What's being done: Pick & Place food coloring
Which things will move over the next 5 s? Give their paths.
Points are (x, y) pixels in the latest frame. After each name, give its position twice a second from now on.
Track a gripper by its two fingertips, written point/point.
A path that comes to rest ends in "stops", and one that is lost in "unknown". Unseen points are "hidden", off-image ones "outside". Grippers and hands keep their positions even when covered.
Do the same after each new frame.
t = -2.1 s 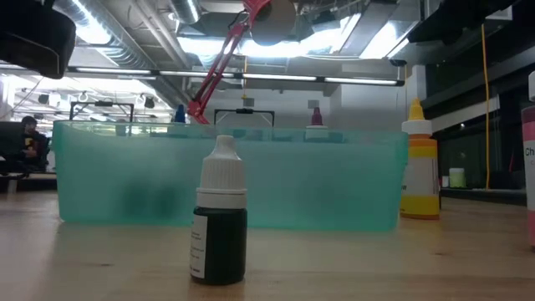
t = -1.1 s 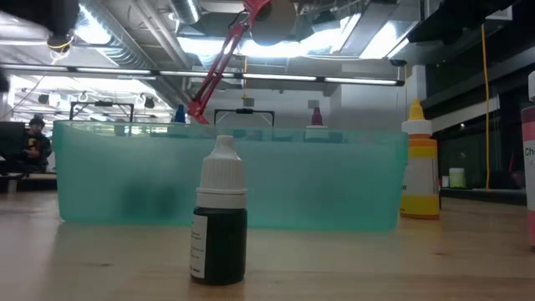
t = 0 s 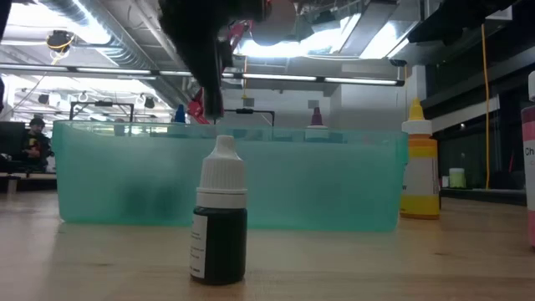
robot's left gripper: (216, 102)/(213, 97) (234, 173)/(229, 171) (224, 185)/(215, 183) (233, 132)/(223, 125) (211, 71)/(214, 62) (180, 49)/(190, 38) (151, 67)/(158, 66) (161, 129)/(166, 128) (155, 161)/(159, 161) (155, 184)/(159, 184) (156, 185)/(158, 185)

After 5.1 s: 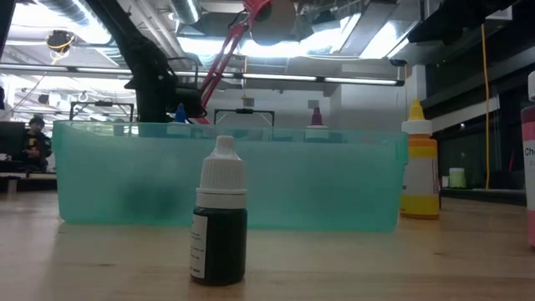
small dark dropper bottle: hidden hidden (216, 23) (228, 65) (243, 117) (255, 164) (254, 183) (253, 191) stops
robot's left gripper: (156, 185)/(158, 185) (182, 138)/(183, 137) (218, 48)/(218, 43) (253, 34)/(254, 24) (275, 114)/(278, 106) (262, 179)/(263, 176) (264, 193)/(265, 192) (267, 174)/(270, 168) (266, 61)/(267, 58) (268, 80)/(272, 78) (284, 123)/(286, 122)

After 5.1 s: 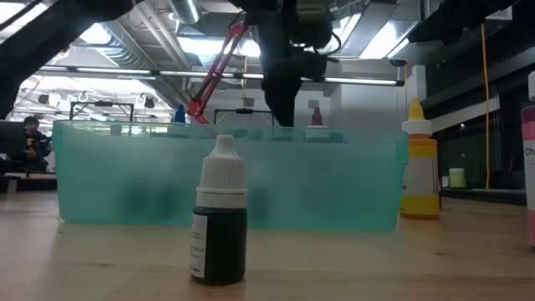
small dark dropper bottle: hidden hidden hidden hidden hidden hidden (259, 46) (220, 89) (182, 133) (150, 170) (147, 181)
robot's left gripper: (285, 133)/(287, 131) (249, 143)/(249, 141) (266, 161)/(269, 157) (265, 185)/(269, 185) (266, 190)/(269, 190) (274, 166)/(276, 166) (265, 59)/(266, 54) (201, 88)/(202, 84) (166, 144)/(167, 141) (157, 173)/(158, 172) (156, 178)/(157, 177)

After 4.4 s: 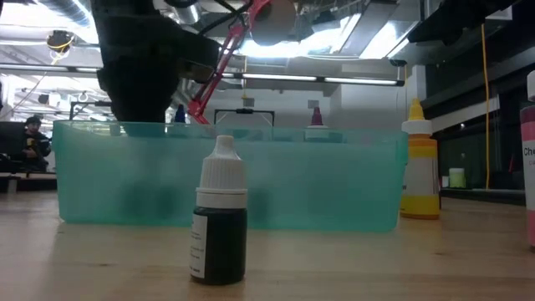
translucent teal plastic bin: (230, 176) (230, 176) (222, 176) stops
small dark dropper bottle: (150, 167) (147, 179) (146, 187) (146, 190) stops
robot's left gripper: (158, 167)/(159, 165) (157, 177)/(158, 177) (155, 184)/(156, 183) (156, 185)/(158, 184) (160, 172)/(163, 169) (183, 86)/(187, 72) outside outside (268, 40)/outside (236, 97)/(247, 26) (216, 223)/(232, 212)

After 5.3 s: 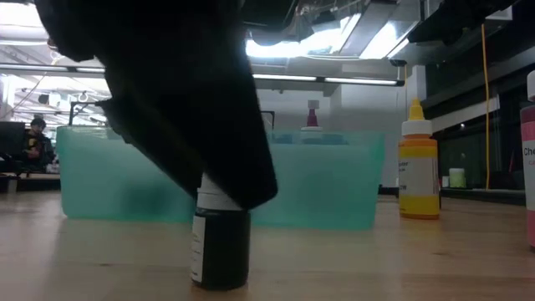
small dark green dropper bottle with white cap: (222, 212) (269, 90) hidden hidden hidden (205, 86) (184, 147) (173, 185) (174, 190) stops
robot's left gripper: (237, 226)/(259, 214) (282, 98)/(294, 75) outside outside (220, 4)/(226, 0) (220, 100)/(225, 98) (191, 153)/(195, 152) (191, 183)/(196, 183) (194, 183)/(202, 183) (209, 139)/(218, 137) (280, 52)/(292, 42)

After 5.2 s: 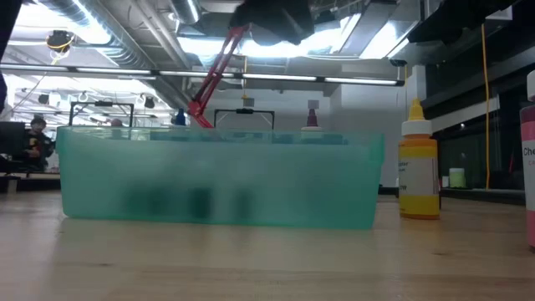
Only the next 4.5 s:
robot's left gripper: (297, 46)/(309, 37) (314, 45)/(323, 34) (327, 23)/(333, 11) (318, 32)/(323, 22) (329, 24)/(335, 14) (284, 7)/outside (168, 10)/(167, 2) (140, 23)/(140, 22) (139, 70)/(139, 70) (139, 77)/(139, 77)

